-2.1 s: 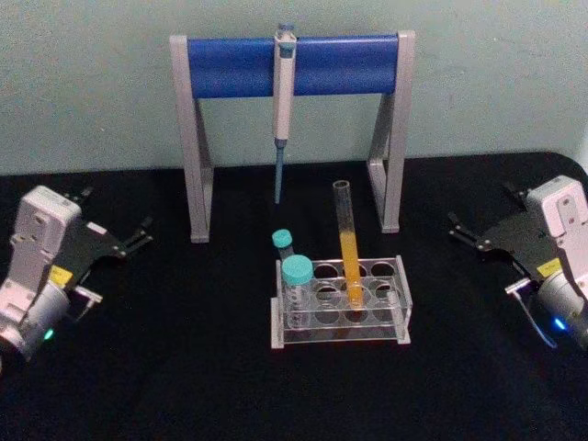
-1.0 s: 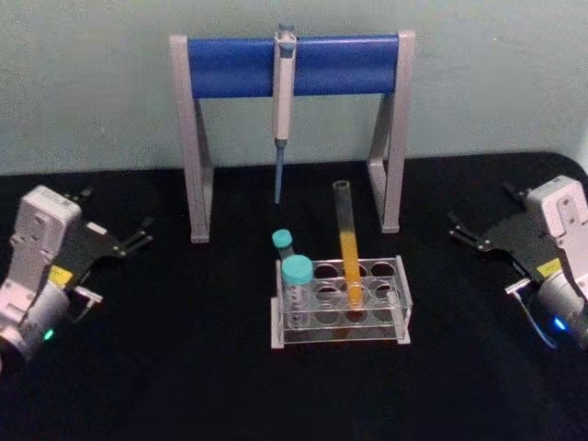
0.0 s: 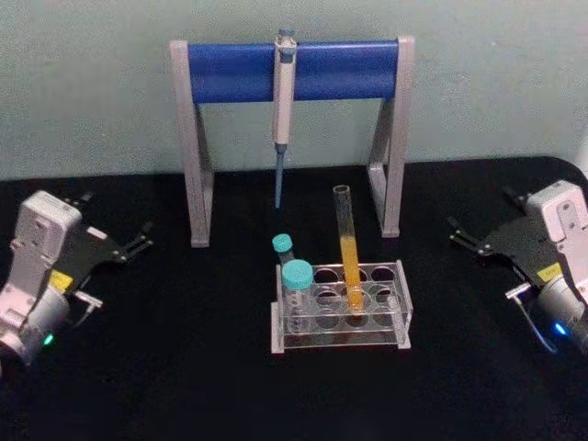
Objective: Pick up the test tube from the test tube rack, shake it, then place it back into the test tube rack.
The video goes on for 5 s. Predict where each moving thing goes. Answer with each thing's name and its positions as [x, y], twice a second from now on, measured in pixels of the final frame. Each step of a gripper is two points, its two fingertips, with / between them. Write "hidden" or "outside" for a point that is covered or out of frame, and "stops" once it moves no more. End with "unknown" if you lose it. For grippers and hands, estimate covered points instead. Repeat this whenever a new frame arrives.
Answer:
robot's right gripper: [457, 224]/[509, 195] [458, 224]/[510, 195] [456, 241]/[507, 210] [429, 266]/[475, 233] [386, 274]/[427, 238] [354, 262]/[393, 227] [340, 263]/[378, 229] [331, 265]/[369, 232] [332, 264]/[369, 231] [339, 256]/[361, 238] [347, 251]/[356, 243]

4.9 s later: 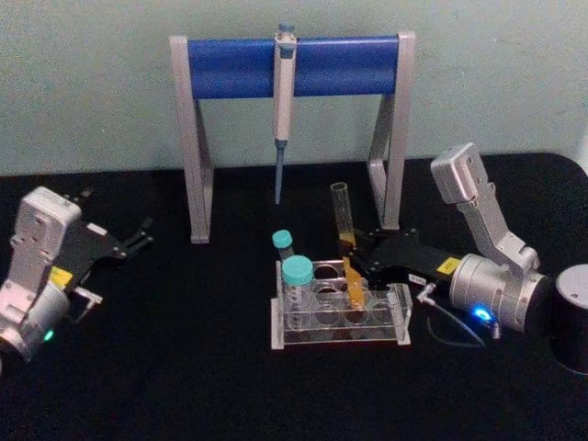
glass test tube with orange liquid: [348, 249] [348, 253] [357, 234] [365, 215] [372, 197] [380, 195] [402, 211] [372, 222] [361, 193] [373, 183] [396, 193]
robot's right gripper: [347, 251]/[356, 243] [347, 251]/[356, 243] [354, 246]/[363, 238] [367, 233]/[376, 225] [372, 202]/[382, 193] [373, 198]/[383, 189] [404, 216]/[414, 207] [374, 237]/[383, 227] [355, 200]/[365, 191] [373, 191]/[383, 183] [397, 198]/[407, 190]

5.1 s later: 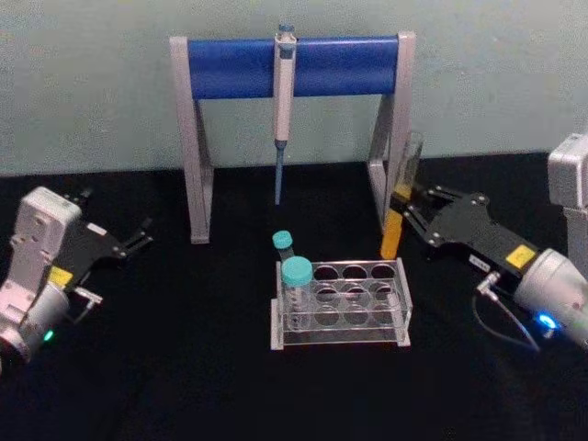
glass test tube with orange liquid: [401, 196] [367, 231] [351, 198] [360, 189] [377, 186] [401, 209] [356, 226] [349, 195] [364, 187] [364, 190] [367, 200]
robot's right gripper: [400, 203]/[410, 195] [368, 236]/[377, 226] [341, 204]/[352, 195] [364, 189]/[374, 181] [376, 190]/[387, 182] [400, 218]/[410, 210] [356, 236]/[366, 226] [350, 202]/[360, 194] [363, 196]/[373, 188] stops

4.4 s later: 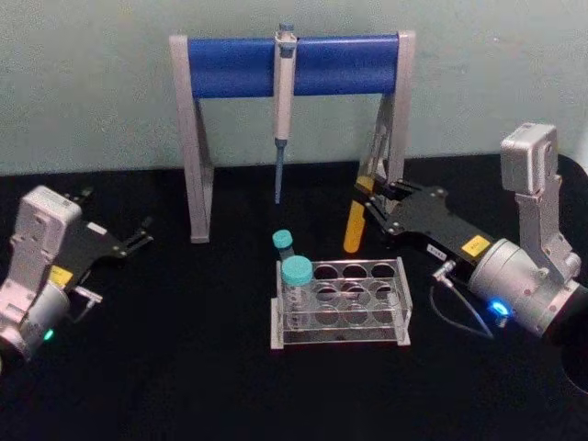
glass test tube with orange liquid: [364, 188] [366, 198] [369, 208] [369, 214] [367, 220] [365, 228] [362, 237] [360, 245] [357, 248] [354, 246] [352, 248]
robot's right gripper: [363, 197]/[373, 189] [363, 198]/[374, 190] [368, 209]/[379, 201] [370, 218]/[381, 210] [367, 223]/[377, 215] [364, 231]/[374, 223] [362, 244]/[372, 236] [360, 253]/[369, 245] [358, 256]/[368, 248] [357, 256]/[369, 247] [346, 263]/[378, 240]

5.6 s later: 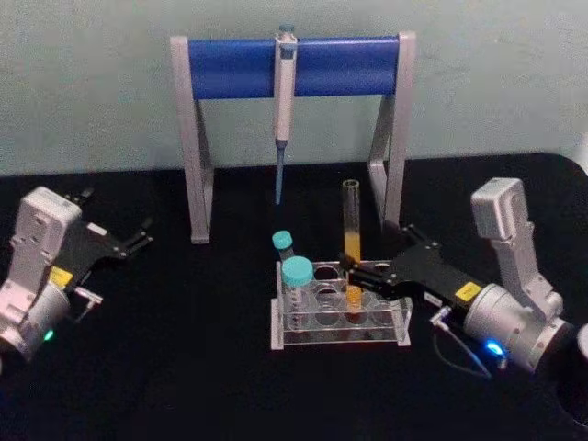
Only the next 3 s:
robot's right gripper: [347, 265]/[389, 233] [418, 242]/[469, 216] [440, 271]/[492, 255] [430, 282]/[482, 266] stops

